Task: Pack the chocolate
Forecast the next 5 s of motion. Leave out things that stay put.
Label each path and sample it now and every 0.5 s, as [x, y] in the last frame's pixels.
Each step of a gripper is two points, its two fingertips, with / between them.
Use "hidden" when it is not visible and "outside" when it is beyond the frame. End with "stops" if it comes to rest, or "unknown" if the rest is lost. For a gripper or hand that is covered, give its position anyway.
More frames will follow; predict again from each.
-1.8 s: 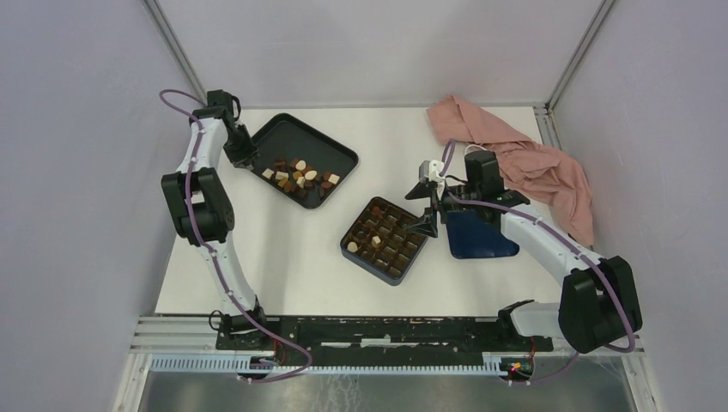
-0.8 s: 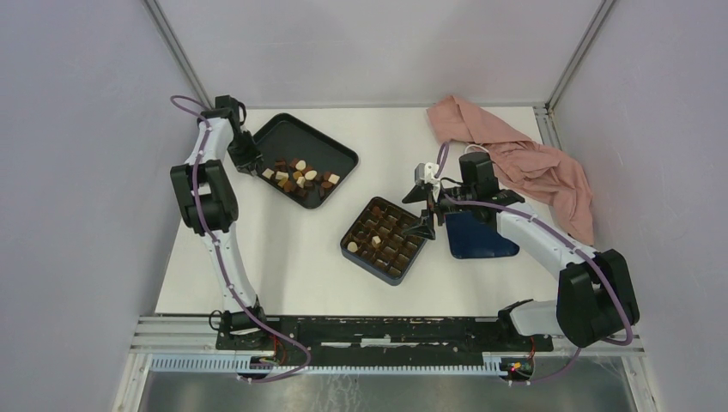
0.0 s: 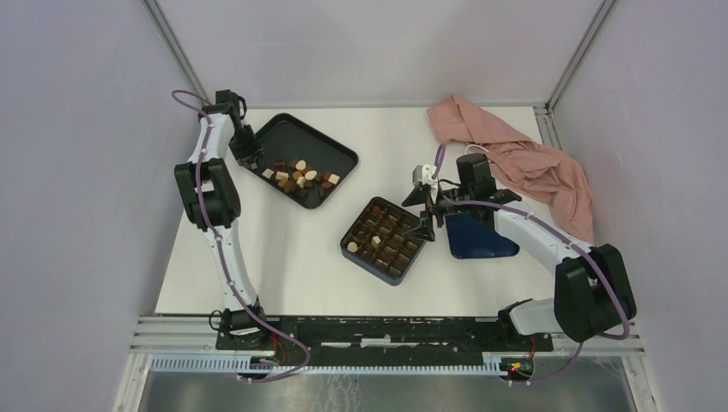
pink-tipped tongs: hidden hidden [257, 158] [282, 175] [315, 199] [336, 224] [354, 240] [370, 243] [372, 243] [373, 242] [369, 233]
robot's left gripper: [254, 167]/[262, 164] [257, 167]/[263, 164] [257, 172]/[264, 169] [285, 184]/[291, 182] [321, 217]/[326, 217] [336, 237]/[341, 237] [352, 254]/[358, 255] [366, 256]/[373, 258] [365, 254]/[373, 256] [364, 251]/[374, 254] [364, 247]/[375, 249]
robot's right gripper: [401, 234]/[402, 205] [401, 234]/[402, 205] [402, 234]/[402, 205] [409, 230]/[410, 198] [413, 222]/[418, 191] [408, 216]/[413, 198] [409, 221]/[414, 207] stops

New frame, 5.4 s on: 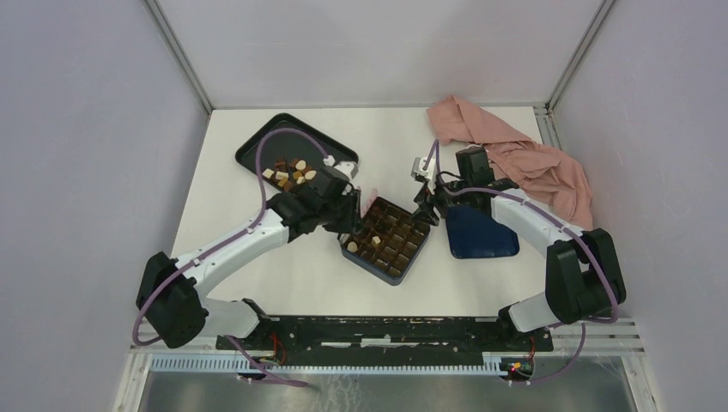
pink-tipped tongs: [359, 213] [313, 182] [305, 179] [308, 181] [311, 182] [313, 183] [312, 184] [313, 184] [311, 181] [313, 184] [327, 202]
brown chocolate: hidden hidden [318, 179] [318, 179] [318, 179] [318, 179] hidden hidden hidden hidden [349, 188]
robot's left gripper: [350, 224]/[361, 225] [297, 189]/[308, 187] [300, 191]/[310, 189] [305, 194]/[313, 193] [306, 193]/[314, 192] [308, 194]/[315, 194] [309, 195]/[316, 195] [309, 197]/[316, 197] [306, 191]/[313, 191] [308, 192]/[314, 192] [319, 211]/[325, 211]

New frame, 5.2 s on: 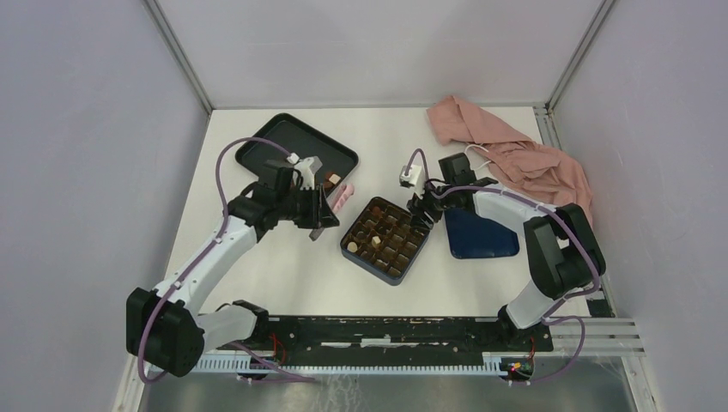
pink-tipped tongs: [333, 211] [348, 220] [360, 229] [366, 231] [364, 225] [364, 221] [367, 224] [371, 227] [374, 227] [369, 220] [359, 210]
brown chocolate: [349, 188] [364, 199] [376, 209] [381, 210] [378, 203] [377, 198] [381, 202] [385, 207] [387, 209] [386, 214] [386, 223]
robot's left gripper: [333, 222]/[339, 222] [357, 235]/[362, 236] [364, 245]/[369, 247] [364, 248]/[370, 250] [360, 234]/[366, 236] [360, 233]/[367, 235] [364, 237]/[371, 239] [366, 240]/[372, 242] [369, 237]/[376, 239] [367, 235]/[377, 238] [353, 221]/[365, 223]
robot's right gripper: [410, 223]/[415, 208] [409, 216]/[410, 214] [409, 208]/[410, 206] [412, 199]/[413, 198] [413, 199]/[413, 198] [411, 197]/[411, 196] [409, 199]/[409, 198] [408, 202]/[408, 202] [407, 204]/[407, 203] [407, 205]/[407, 205] [408, 217]/[408, 217]

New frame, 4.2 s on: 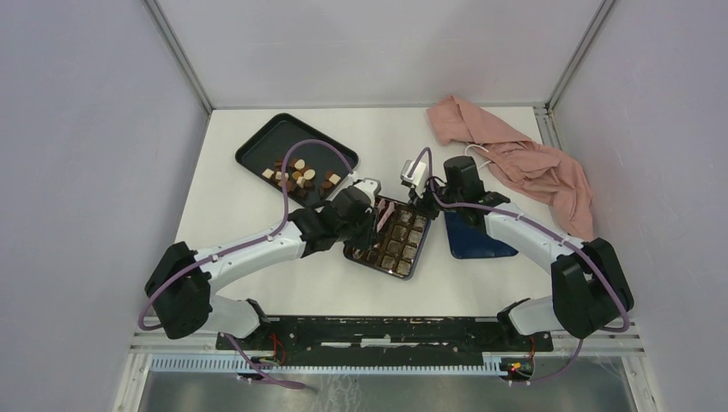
pink-tipped tongs: [375, 225] [365, 216] [340, 200] [303, 179] [289, 170] [281, 172] [280, 177] stops
robot's left gripper: [369, 237]/[377, 239] [365, 231]/[376, 234] [334, 210]/[347, 210] [295, 192]/[307, 190] [285, 181]/[297, 179] [274, 185]/[285, 183] [275, 191]/[285, 189] [278, 196]/[288, 194] [282, 194]/[291, 192] [275, 192]/[284, 189] [275, 194]/[284, 191]
robot's right gripper: [407, 204]/[407, 204] [408, 209]/[408, 209] [406, 219]/[409, 214] [412, 208]/[419, 188] [411, 212]/[416, 191] stops

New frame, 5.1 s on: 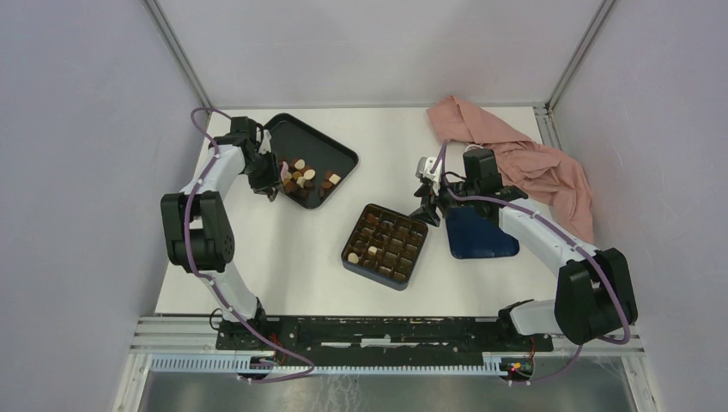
pink-tipped tongs: [278, 180] [278, 178] [278, 177] [278, 175] [319, 199] [357, 221] [372, 231] [387, 241] [391, 242] [389, 227] [323, 184]
white square chocolate: hidden hidden hidden hidden hidden [375, 196] [389, 210] [402, 224] stops
robot's left gripper: [276, 194]/[285, 191] [277, 196]/[287, 194] [284, 196]/[284, 196] [281, 189]/[282, 188] [304, 204]/[305, 204] [364, 234]/[365, 234] [388, 252]/[389, 252] [385, 255]/[388, 255] [383, 252]/[393, 255] [384, 240]/[392, 242] [320, 196]/[329, 195]
robot's right gripper: [410, 215]/[414, 195] [410, 215]/[414, 195] [410, 215]/[414, 195] [410, 216]/[414, 195] [412, 215]/[415, 193] [423, 212]/[427, 189] [427, 208]/[432, 186] stops

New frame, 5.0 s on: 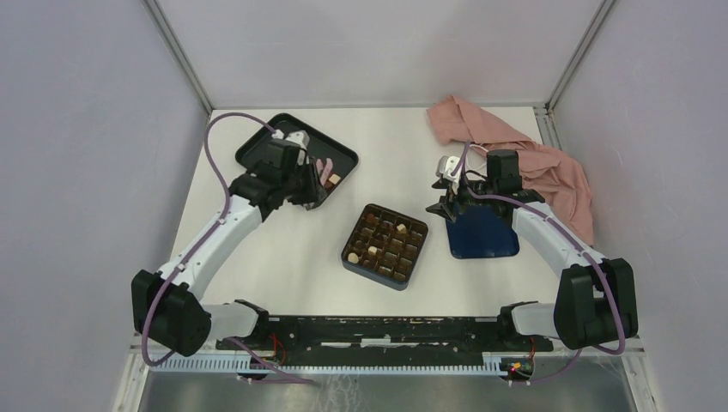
pink-tipped tongs: [318, 181] [317, 185] [315, 190] [314, 193] [312, 193] [310, 189] [326, 198] [356, 220] [376, 239] [386, 246] [387, 249]
robot's left gripper: [317, 194]/[326, 193] [307, 194]/[315, 193] [310, 202]/[318, 201] [311, 207]/[319, 206] [309, 208]/[316, 208] [308, 206]/[314, 205] [313, 204]/[318, 203] [356, 232]/[360, 234] [372, 255]/[376, 258] [379, 257]/[385, 260] [377, 258]/[384, 262]

